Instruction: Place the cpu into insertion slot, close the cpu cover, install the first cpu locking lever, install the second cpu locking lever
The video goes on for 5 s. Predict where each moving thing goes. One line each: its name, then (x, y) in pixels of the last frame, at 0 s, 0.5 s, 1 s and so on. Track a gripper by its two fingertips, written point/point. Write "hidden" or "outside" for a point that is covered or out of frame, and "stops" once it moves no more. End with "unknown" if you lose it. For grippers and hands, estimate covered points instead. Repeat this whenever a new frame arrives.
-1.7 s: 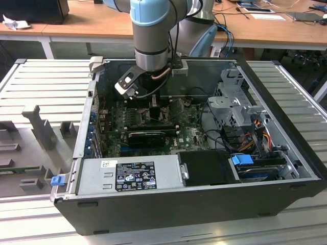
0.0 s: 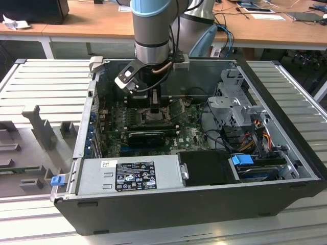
gripper: (155, 113)/(155, 113) (157, 113)/(157, 113) (157, 112)/(157, 112) (157, 108)/(157, 108) (159, 107)/(159, 107) (160, 105)/(160, 105) (161, 104)/(161, 104) (165, 104)/(165, 104) (167, 102)/(167, 102) (169, 102)/(169, 102) (172, 102)/(172, 102)

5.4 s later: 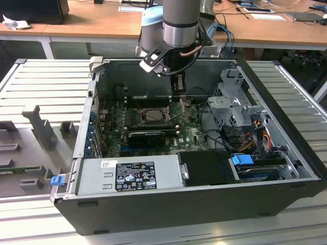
gripper: (176, 102)/(175, 102) (179, 102)/(179, 102) (181, 102)/(181, 102) (186, 102)/(186, 102) (191, 103)/(191, 103) (191, 106)/(191, 106) (189, 108)/(189, 108) (188, 108)/(188, 108) (185, 108)/(185, 108) stops

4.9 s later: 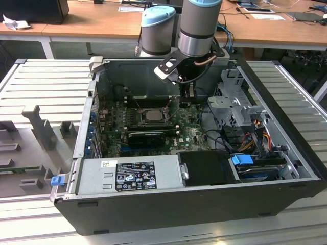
gripper: (183, 108)/(183, 108) (182, 108)/(182, 108) (181, 108)/(181, 108) (181, 108)/(181, 108) (180, 108)/(180, 108) (179, 108)/(179, 108) (179, 108)/(179, 108) (178, 108)/(178, 108) (177, 108)/(177, 108) stops

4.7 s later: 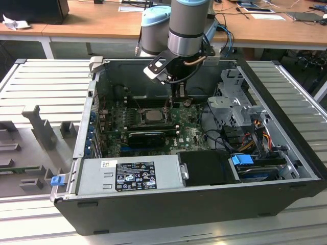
metal CPU socket cover: (168, 106) (167, 106) (167, 106) (163, 109) (154, 115) stops
gripper: (175, 108)/(175, 108) (174, 108)/(174, 108) (173, 108)/(173, 108) (172, 108)/(172, 108) (170, 108)/(170, 108) (168, 109)/(168, 109) (167, 109)/(167, 109) (166, 110)/(166, 110) (163, 111)/(163, 111) stops

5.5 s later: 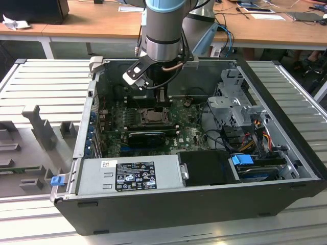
gripper: (158, 112)/(158, 112) (156, 112)/(156, 112) (154, 112)/(154, 112) (153, 111)/(153, 111) (153, 108)/(153, 108) (153, 107)/(153, 107) (153, 106)/(153, 106) (153, 105)/(153, 105) (153, 102)/(153, 102) (153, 99)/(153, 99) (153, 99)/(153, 99)

